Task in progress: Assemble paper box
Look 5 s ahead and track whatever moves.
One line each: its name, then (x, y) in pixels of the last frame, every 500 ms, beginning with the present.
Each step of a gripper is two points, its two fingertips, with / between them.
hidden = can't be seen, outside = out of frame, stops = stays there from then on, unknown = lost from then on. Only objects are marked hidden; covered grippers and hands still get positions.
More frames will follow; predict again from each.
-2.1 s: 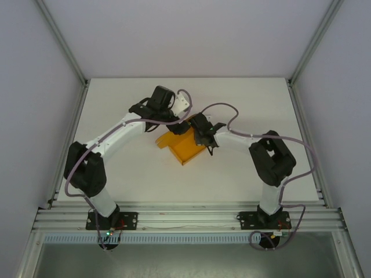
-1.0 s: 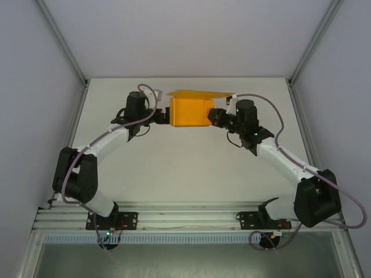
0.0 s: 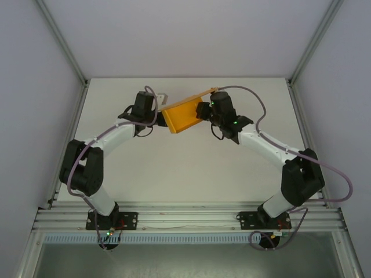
orange paper box: (185, 111) (208, 125) (206, 131) (208, 131) (209, 131) (208, 130) (205, 129) (202, 128) (199, 130) stops
robot's left gripper: (166, 114)/(182, 117) (149, 114)/(167, 114) (155, 116)/(172, 117) (159, 115)/(175, 118) (162, 115)/(178, 118) (172, 114)/(187, 117) (180, 112)/(195, 116) (180, 113)/(194, 117) (175, 106)/(191, 113) (169, 108)/(183, 120) (181, 115)/(182, 117)
robot's right gripper: (196, 107)/(196, 107) (219, 137)/(219, 137) (217, 140)/(225, 142) (218, 137)/(229, 138) (216, 144)/(224, 142) (219, 141)/(219, 141) (215, 141)/(215, 141) (213, 141)/(215, 140) (207, 136)/(220, 133) (211, 123)/(227, 111) (211, 119)/(213, 116)

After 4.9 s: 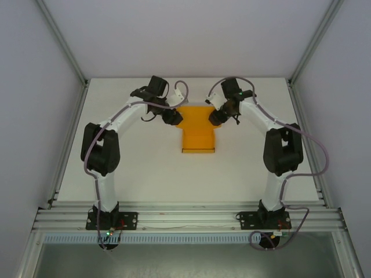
orange paper box: (198, 129) (201, 125) (202, 121) (202, 119) (203, 120) (202, 127) (200, 131) (196, 134) (191, 133) stops
robot's left gripper: (179, 112)/(183, 120) (184, 110)/(184, 110) (191, 102)/(192, 102) (194, 107)/(194, 107) (195, 107)/(196, 107) (192, 119)/(192, 119) (185, 134)/(191, 135) (170, 116)/(189, 118) (170, 120)/(185, 119) (176, 130)/(186, 128) (177, 133)/(186, 132)
robot's right gripper: (209, 120)/(213, 113) (214, 114)/(214, 113) (213, 110)/(214, 110) (214, 112)/(214, 112) (214, 114)/(215, 114) (214, 123)/(214, 123) (211, 127)/(211, 126) (208, 128)/(208, 128) (203, 128)/(203, 128) (198, 143)/(207, 139) (200, 155)/(216, 146)

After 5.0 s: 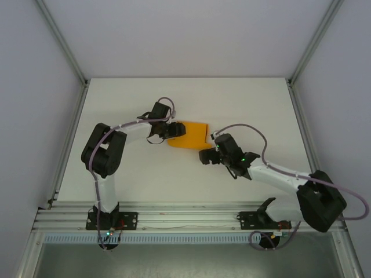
orange paper box: (191, 136) (191, 134) (190, 134) (189, 132) (189, 129) (193, 128) (193, 130) (193, 130) (194, 130) (196, 134) (197, 141)
robot's left gripper: (177, 133)/(186, 132) (178, 132)/(182, 131) (177, 132)/(179, 131) (176, 131)/(178, 129) (169, 120)/(182, 122) (179, 123)/(186, 144) (179, 126)/(181, 149) (179, 126)/(181, 142) (181, 127)/(182, 136) (181, 132)/(182, 141) (187, 141)/(187, 148)
robot's right gripper: (200, 155)/(216, 146) (205, 130)/(222, 132) (199, 130)/(211, 135) (195, 126)/(199, 129) (196, 124)/(200, 127) (201, 130)/(204, 135) (201, 128)/(203, 135) (201, 125)/(204, 132) (202, 123)/(206, 134) (228, 108)/(244, 118) (221, 128)/(234, 112)

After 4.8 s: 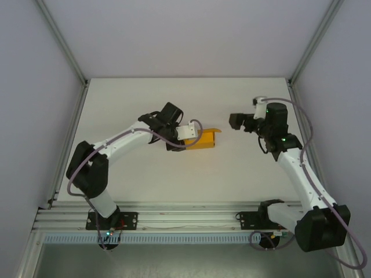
robot's left gripper: (185, 138)/(186, 146) (184, 144)/(185, 151) (184, 144)/(185, 151) (185, 143)/(185, 151) (185, 142)/(186, 150) (184, 141)/(185, 149) (184, 141)/(186, 148) (184, 141)/(186, 148) (184, 132)/(189, 147) (175, 132)/(179, 138) (178, 135)/(178, 135)
robot's right gripper: (229, 117)/(248, 111) (214, 133)/(221, 119) (210, 137)/(212, 131) (210, 137)/(212, 133) (211, 132)/(211, 132) (208, 133)/(208, 133) stops

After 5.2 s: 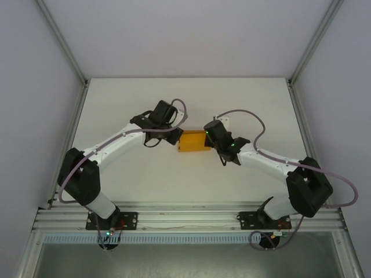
orange paper box: (194, 141) (197, 141) (197, 141) (197, 142) (199, 143) (201, 144) (201, 144) (201, 142) stops
robot's left gripper: (182, 135)/(182, 135) (183, 135)/(183, 135) (183, 137)/(183, 138) (183, 136)/(183, 136) (186, 138)/(186, 138) (186, 138)/(188, 139) (182, 136)/(194, 141) (177, 135)/(188, 137) stops
robot's right gripper: (209, 134)/(209, 134) (210, 136)/(210, 136) (210, 136)/(210, 136) (204, 140)/(211, 138) (207, 132)/(218, 130) (211, 137)/(218, 136) stops

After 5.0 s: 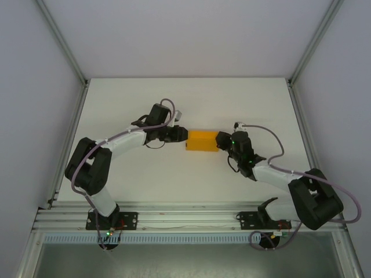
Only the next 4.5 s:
robot's left gripper: (185, 137)/(190, 137) (175, 119)/(192, 121) (137, 123)/(158, 121) (131, 127)/(153, 125) (124, 130)/(146, 127) (124, 130)/(146, 127) (123, 125)/(145, 121) (104, 130)/(125, 125) (105, 134)/(125, 131) (105, 130)/(125, 126)
robot's right gripper: (215, 134)/(217, 134) (203, 125)/(220, 121) (199, 141)/(204, 121) (203, 147)/(203, 133) (202, 139)/(202, 131) (201, 144)/(199, 129) (206, 152)/(210, 130) (251, 131)/(272, 130) (253, 128)/(274, 130) (252, 126)/(272, 128)

